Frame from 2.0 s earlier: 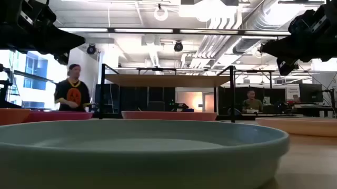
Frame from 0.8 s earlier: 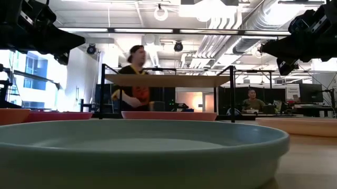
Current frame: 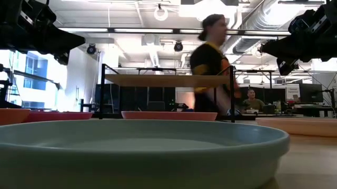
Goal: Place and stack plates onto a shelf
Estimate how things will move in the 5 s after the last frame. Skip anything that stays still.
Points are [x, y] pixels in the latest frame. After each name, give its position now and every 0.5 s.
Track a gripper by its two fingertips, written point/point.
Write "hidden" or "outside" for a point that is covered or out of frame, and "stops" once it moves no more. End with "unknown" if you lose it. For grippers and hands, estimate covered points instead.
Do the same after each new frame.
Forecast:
robot's left gripper: [86, 41]/[86, 41] [85, 41]/[85, 41] [86, 41]/[86, 41] [85, 41]/[85, 41] [85, 41]/[85, 41] [85, 41]/[85, 41] [86, 41]/[86, 41] [82, 3]/[82, 3] [97, 1]/outside [47, 46]/[53, 28] [10, 82]/[26, 71]

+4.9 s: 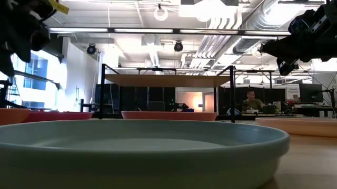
magenta plate: [55, 117] [55, 117] [56, 117] [58, 117] [58, 117] [58, 117] [58, 117] [58, 117] [58, 117] [56, 116] [48, 108]
robot's left gripper: [13, 77]/[28, 65] outside outside outside outside outside outside outside outside outside outside

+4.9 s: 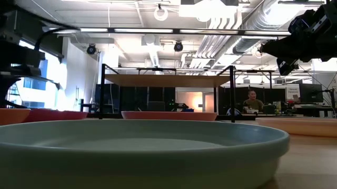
magenta plate: [48, 115] [46, 80] [111, 48] [148, 43] [143, 66] [140, 69] stops
robot's left gripper: outside [15, 54]/[15, 54] outside [145, 40]/[145, 40] [143, 66]/[143, 66] [143, 66]/[143, 66] [142, 65]/[143, 66] [168, 5]/outside outside outside outside
robot's right gripper: [263, 50]/[263, 50] [263, 50]/[263, 50] [263, 50]/[263, 50] [263, 50]/[263, 50] [263, 50]/[263, 50] [263, 50]/[263, 50] [263, 50]/[263, 50] [263, 50]/[263, 50] [262, 39]/[262, 39] outside [252, 24]/[252, 27]

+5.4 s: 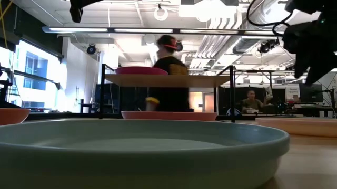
pale orange plate: [305, 127] [305, 127] [305, 127] [305, 127] [303, 127] [299, 113] [295, 91] [226, 23] [202, 55] [196, 69] [193, 72]
robot's right gripper: [296, 79]/[306, 85] [304, 94]/[312, 100] outside outside outside outside [334, 83]/[334, 83] [249, 21]/[249, 21] [226, 60]/[226, 60] [216, 74]/[216, 74] [215, 71]/[216, 72]

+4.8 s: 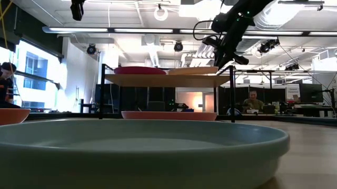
pale green plate: [132, 154] [132, 154] [132, 154] [132, 154] [132, 154] [132, 154] [132, 154] [126, 153] [121, 151] [107, 146] [104, 144]
robot's left gripper: outside outside outside outside outside outside [88, 63]/[93, 51] [94, 76]/[104, 66] [99, 115]/[110, 112] [103, 121]/[114, 118] [93, 115]/[102, 115]
robot's right gripper: [215, 72]/[215, 72] [211, 66]/[217, 69] [241, 43]/[247, 49] [239, 2]/[239, 17] [235, 4]/[234, 17] outside/[234, 10] outside/[234, 11] outside/[234, 10] outside/[235, 12] [236, 3]/[235, 17] [235, 7]/[234, 20]

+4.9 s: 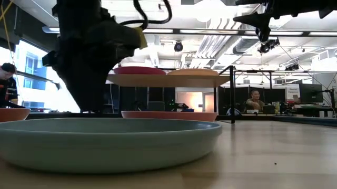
pale green plate: [104, 144] [104, 144] [108, 145] [114, 123] [127, 68] [139, 14] [142, 38] [142, 60] [143, 68] stops
robot's left gripper: [89, 111]/[97, 112] [96, 123]/[105, 124] [92, 133]/[101, 134] [101, 130]/[101, 130] [113, 67]/[113, 67] [120, 21]/[120, 21] [125, 44]/[125, 44] [125, 68]/[125, 68] [125, 66]/[126, 66] [126, 44]/[130, 41] outside
robot's right gripper: [236, 6]/[234, 19] [235, 7]/[234, 21] [235, 9]/[234, 22] [235, 9]/[234, 22] stops

